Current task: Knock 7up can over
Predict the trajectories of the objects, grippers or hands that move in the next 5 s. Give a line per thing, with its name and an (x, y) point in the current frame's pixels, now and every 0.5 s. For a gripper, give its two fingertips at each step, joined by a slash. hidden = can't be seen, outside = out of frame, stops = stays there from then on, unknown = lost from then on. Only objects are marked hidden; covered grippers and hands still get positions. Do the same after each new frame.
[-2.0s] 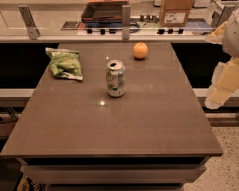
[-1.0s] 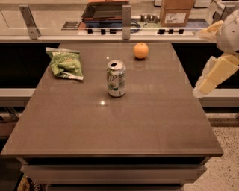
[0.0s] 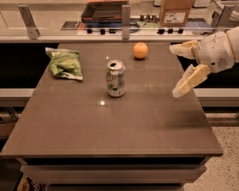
robot gripper: (176, 94)/(171, 48) (169, 97)/(165, 51) (158, 100)/(156, 56) (147, 101)/(150, 58) (137, 100)/(144, 60) (132, 101)/(140, 62) (126, 101)/(135, 62) (121, 99)/(130, 60) (116, 97)/(126, 59) (112, 95)/(125, 58) (109, 90)/(121, 60)

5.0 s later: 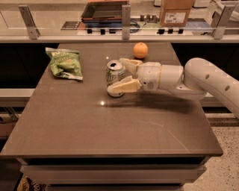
7up can: (116, 79) (115, 76) (115, 76) (116, 75) (123, 70) (133, 69) (142, 69) (144, 72) (143, 73) (141, 76) (140, 80)
robot gripper: (109, 90)/(121, 60) (107, 83)/(116, 67) (107, 82)/(115, 67) (108, 81)/(116, 65) (115, 75)/(123, 60) (124, 75)/(131, 60) (134, 75)/(139, 60) (135, 79)/(140, 64) (135, 82)/(139, 67) (134, 85)/(137, 70) (133, 89)/(136, 74)

